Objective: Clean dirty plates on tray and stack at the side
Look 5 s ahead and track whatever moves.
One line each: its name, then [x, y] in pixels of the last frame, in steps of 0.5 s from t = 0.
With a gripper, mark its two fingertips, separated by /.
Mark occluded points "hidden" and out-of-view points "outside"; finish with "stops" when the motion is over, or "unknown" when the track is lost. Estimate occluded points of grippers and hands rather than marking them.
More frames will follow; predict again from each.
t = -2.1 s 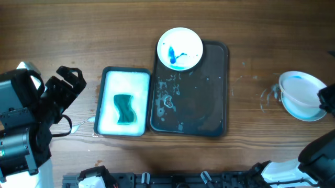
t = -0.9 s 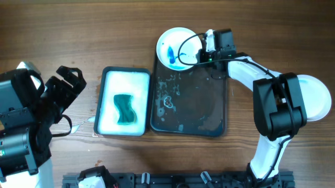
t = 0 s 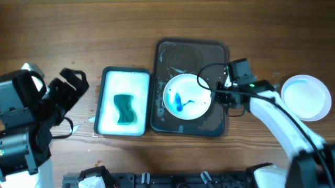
green sponge: [125, 109] [125, 111] [126, 113] [125, 115] [125, 117] [139, 87] [178, 93] [187, 94] [184, 105] [179, 94] [191, 99]
robot's left gripper: [62, 97]/[82, 73] [121, 121]/[133, 114] [115, 109]/[134, 101] [114, 100]/[126, 96] [123, 113]/[124, 113] [130, 75]/[130, 75] [188, 87]/[188, 87] [180, 87]/[180, 87] [196, 109]/[196, 109] [174, 92]/[174, 92] [203, 97]/[203, 97]
robot's right gripper: [211, 95]/[220, 98] [217, 84]/[227, 84] [217, 87]/[227, 87] [217, 89]/[228, 89] [214, 93]/[227, 93] [207, 94]/[211, 93] [209, 94]/[210, 94] stops

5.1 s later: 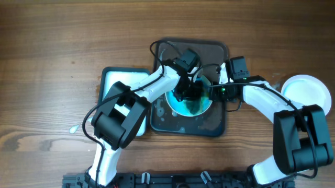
white plate with blue stain: [189, 95] [188, 92] [189, 91] [189, 94] [188, 95] [182, 92] [152, 85] [122, 79] [122, 77] [123, 77] [171, 74]
green sponge: [194, 101] [178, 92] [195, 94] [182, 97] [155, 82] [125, 93] [126, 103] stops
robot's left gripper: [199, 99]/[199, 99] [170, 91]/[170, 91] [201, 87]/[201, 87] [183, 99]/[183, 99] [164, 80]/[164, 80] [120, 99]/[125, 97] [68, 86]/[90, 65] [55, 93]/[75, 70] stops
robot's right gripper: [211, 95]/[211, 95] [209, 95]/[210, 95] [211, 94]/[211, 94] [210, 96]/[211, 96] [210, 96]/[210, 96] [213, 97]/[213, 97] [162, 61]/[162, 61] [139, 63]/[139, 63] stops

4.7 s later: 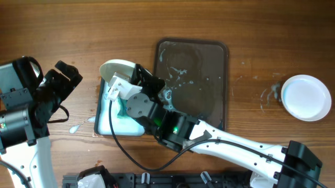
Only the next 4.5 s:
white plate with blue stain: [124, 77] [203, 72] [282, 66] [306, 97] stops
robot's left gripper: [55, 93]/[75, 70] [55, 93]/[75, 70] [55, 94]/[76, 70] [55, 94]/[76, 70] [56, 94]/[76, 70] [56, 94]/[76, 70] [56, 94]/[76, 70] [61, 84]/[86, 70] [102, 98]/[127, 104] [103, 99]/[128, 104]
robot's right gripper: [138, 65]/[138, 65] [153, 64]/[153, 64] [301, 85]/[301, 85] [279, 63]/[288, 73] [199, 88]/[218, 75] [224, 105]/[251, 93] [221, 104]/[247, 95] stops

